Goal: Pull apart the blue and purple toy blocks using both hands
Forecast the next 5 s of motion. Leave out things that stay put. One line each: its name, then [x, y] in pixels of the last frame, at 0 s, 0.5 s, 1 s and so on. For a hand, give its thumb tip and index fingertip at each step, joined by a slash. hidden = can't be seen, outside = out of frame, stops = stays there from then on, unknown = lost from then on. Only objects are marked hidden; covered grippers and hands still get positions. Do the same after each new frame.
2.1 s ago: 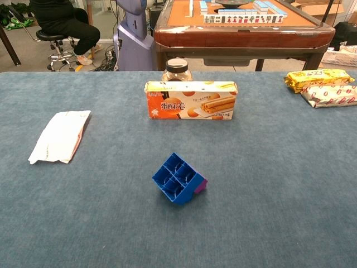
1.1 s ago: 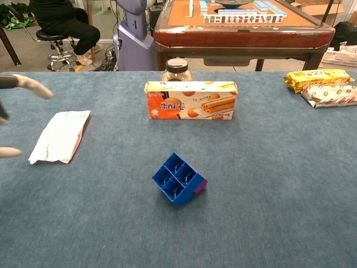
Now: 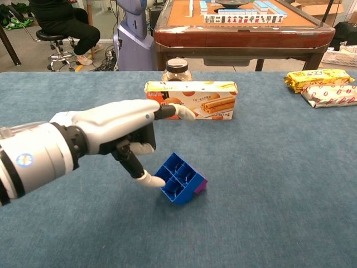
blue toy block: [178, 179] [178, 179] [178, 179] [177, 178] [170, 170] [170, 170] [170, 170] [169, 170] [168, 163] [165, 133] [162, 98]
purple toy block: [190, 178] [190, 178] [190, 178] [190, 178] [186, 178] [186, 178] [186, 178] [185, 178] [185, 170] [185, 137] [184, 99]
left robot hand: [165, 184]/[195, 118] [185, 199]/[216, 134] [194, 200]/[224, 131] [190, 195]/[216, 130] [160, 187]/[186, 132] [164, 193]/[185, 148] [165, 190]/[182, 150] [163, 187]/[175, 150] [163, 180]/[170, 143] [164, 151]/[164, 115] [164, 115]/[156, 83]

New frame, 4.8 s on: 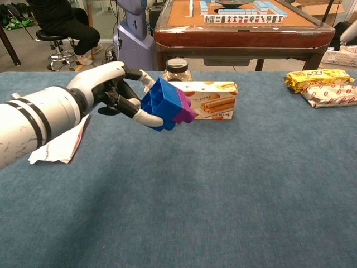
blue toy block: [161, 104] [163, 87] [164, 75] [163, 69] [162, 69] [162, 69] [166, 71] [164, 71] stops
purple toy block: [183, 106] [186, 87] [187, 73] [186, 67] [186, 67] [186, 67] [190, 69] [189, 70] [187, 71] [189, 72] [195, 72]
left robot hand: [162, 122]/[156, 89] [166, 105]/[156, 74] [168, 90]/[156, 63] [168, 84]/[154, 58] [167, 84]/[153, 57] [166, 84]/[153, 58] [170, 86]/[156, 58] [168, 86]/[155, 60] [166, 87]/[154, 62] [164, 85]/[155, 62] [162, 83]/[153, 62]
right robot hand: [341, 40]/[343, 0] [290, 51]/[270, 18] [244, 52]/[220, 20] [221, 55]/[200, 21] [208, 59]/[193, 23] [197, 66]/[184, 33] [193, 72]/[179, 40] [189, 74]/[178, 52] [188, 76]/[179, 59] [190, 76]/[182, 59] [198, 76]/[190, 60]

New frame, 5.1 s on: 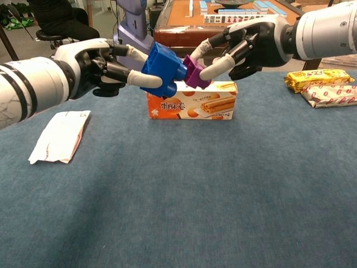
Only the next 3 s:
blue toy block: [162, 70] [150, 89] [138, 139] [141, 157] stops
purple toy block: [196, 72] [216, 89] [236, 115] [235, 139] [234, 144] stops
left robot hand: [162, 83]/[153, 61] [148, 100]/[141, 79] [134, 151]/[138, 123] [104, 151]/[114, 103] [64, 138]/[78, 80] outside outside
right robot hand: [200, 76]/[191, 60] [224, 95]/[211, 76] [245, 123]/[228, 102] [275, 108]/[248, 63] [317, 103]/[291, 42] outside outside

